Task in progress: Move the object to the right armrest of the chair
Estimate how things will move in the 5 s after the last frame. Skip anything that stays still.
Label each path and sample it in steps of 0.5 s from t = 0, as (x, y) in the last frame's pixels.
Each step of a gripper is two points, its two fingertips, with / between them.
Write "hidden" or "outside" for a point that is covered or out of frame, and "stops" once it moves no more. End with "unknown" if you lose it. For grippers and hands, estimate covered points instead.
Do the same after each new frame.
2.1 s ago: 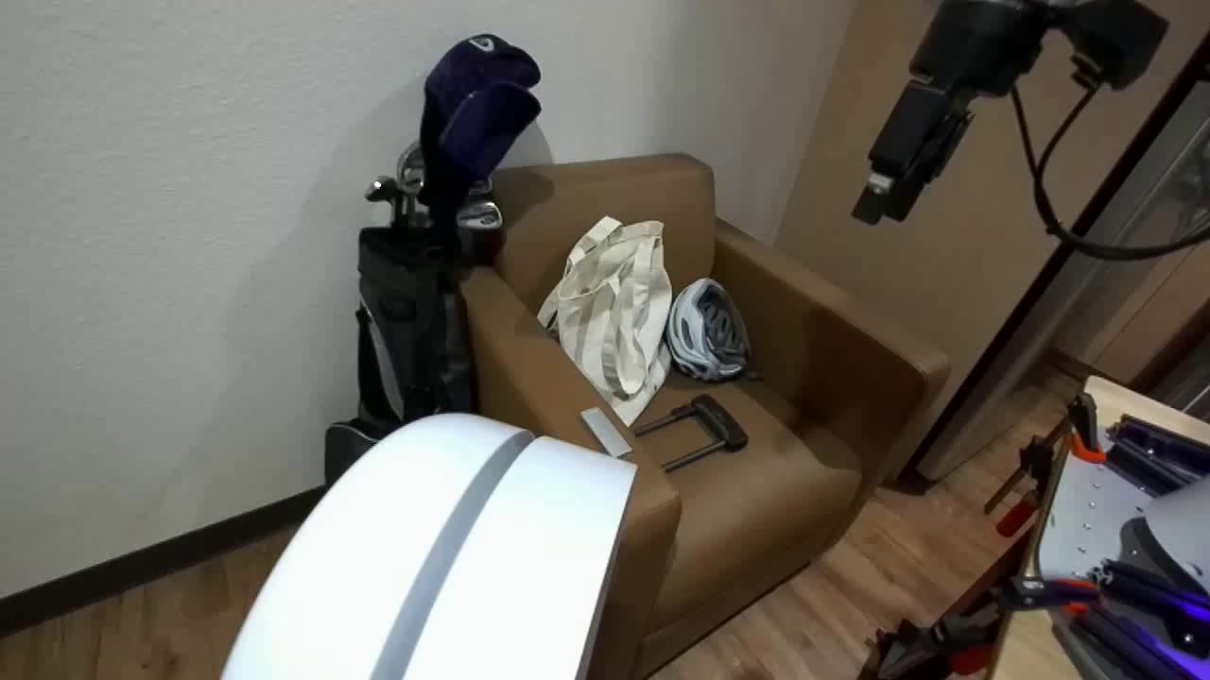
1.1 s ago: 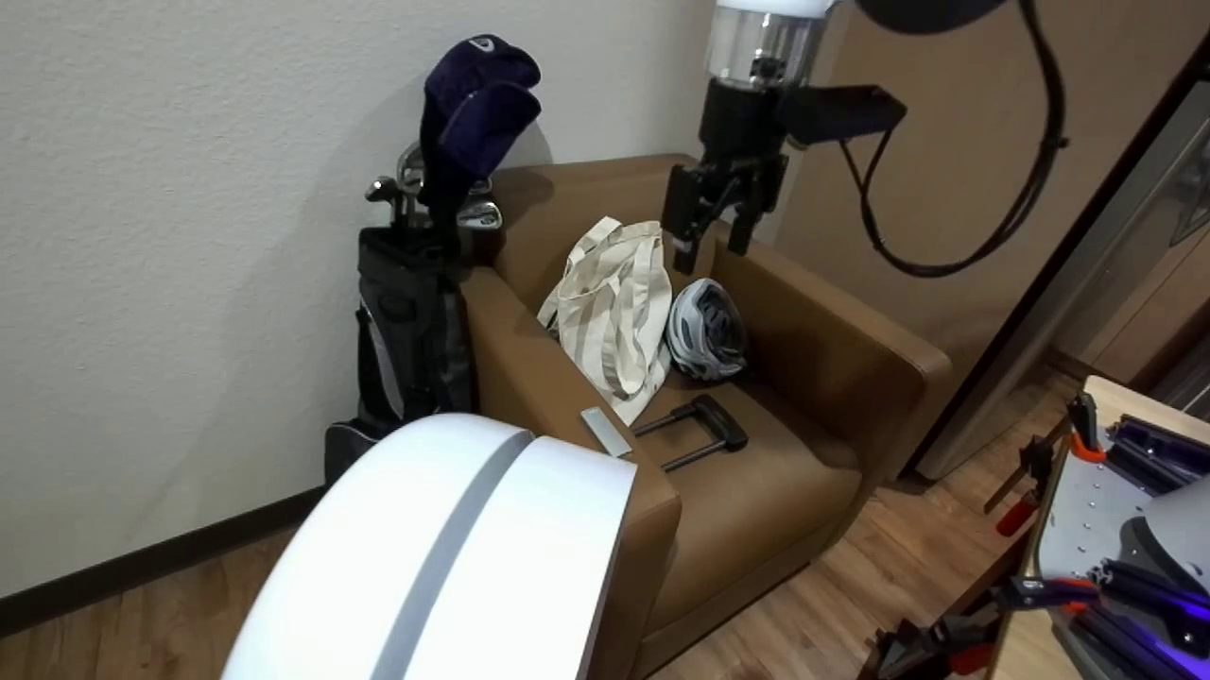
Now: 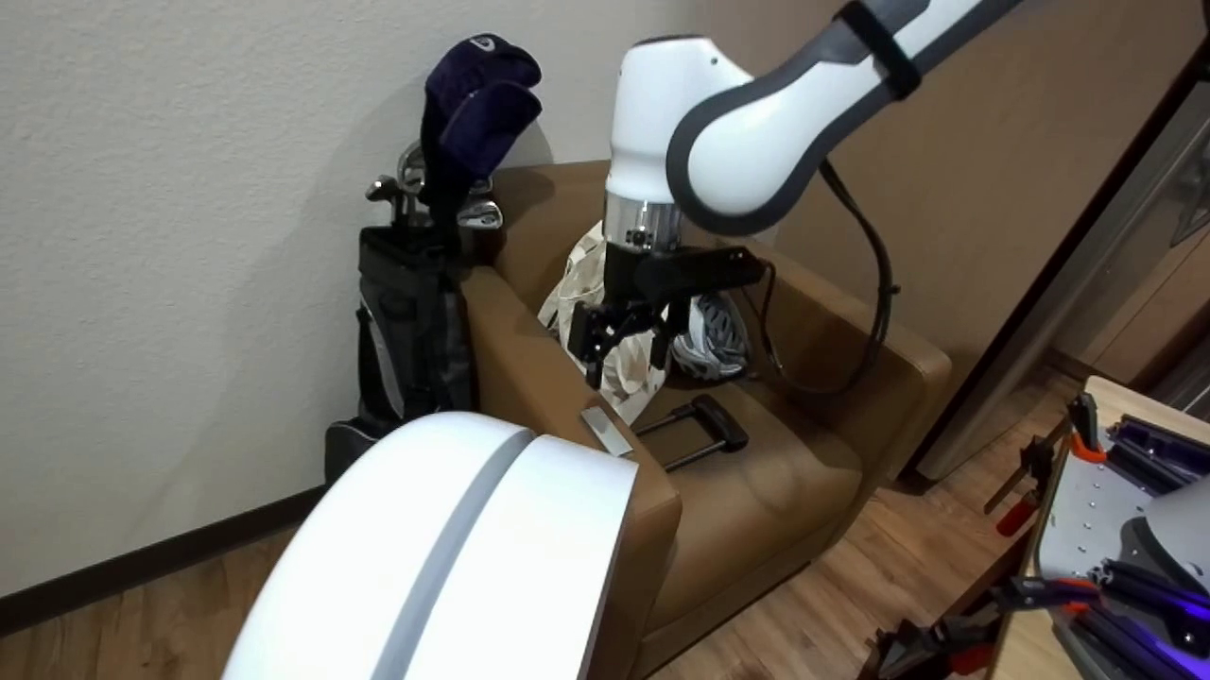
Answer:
silver rectangular bar: (605, 433) (605, 433) (606, 432) (607, 431) (617, 427) (625, 404) (639, 361) (638, 349) (635, 342) (688, 314) (741, 285)
gripper: (655, 366)/(596, 383) (639, 407)/(584, 425) (633, 413)/(579, 432) (619, 420)/(578, 433) (615, 420)/(599, 426) (620, 402)/(613, 405) (627, 359)/(621, 363) (606, 351)/(601, 353) (607, 349)/(602, 351) (656, 318)/(651, 318) (729, 287)/(723, 287)

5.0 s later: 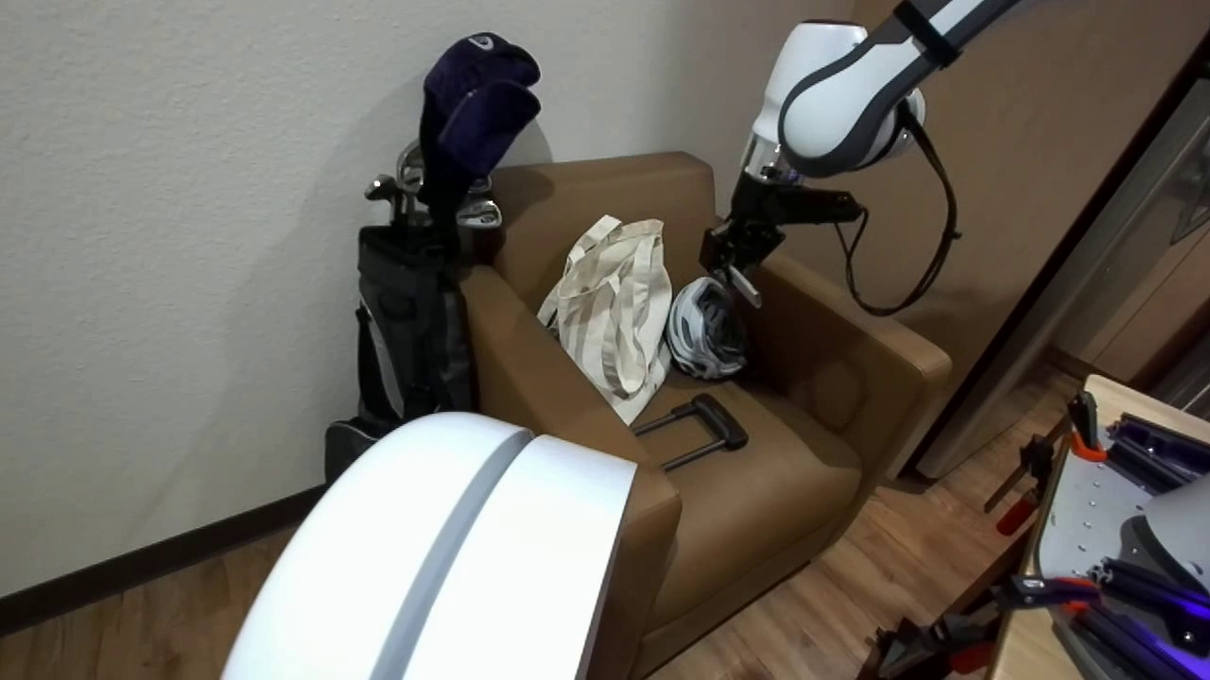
silver rectangular bar: (741, 285) (751, 277) (796, 238) (850, 205) (873, 199) (873, 217) (865, 245) (852, 263) (841, 278) (835, 286) (832, 287)
gripper: (729, 287)/(723, 287) (730, 286)/(724, 287) (784, 240)/(778, 242) (849, 198)/(844, 200) (855, 196)/(851, 198) (859, 214)/(855, 215) (850, 245)/(846, 247) (839, 263)/(835, 265) (831, 278)/(827, 280) (831, 273)/(814, 280) (829, 251)/(800, 263)

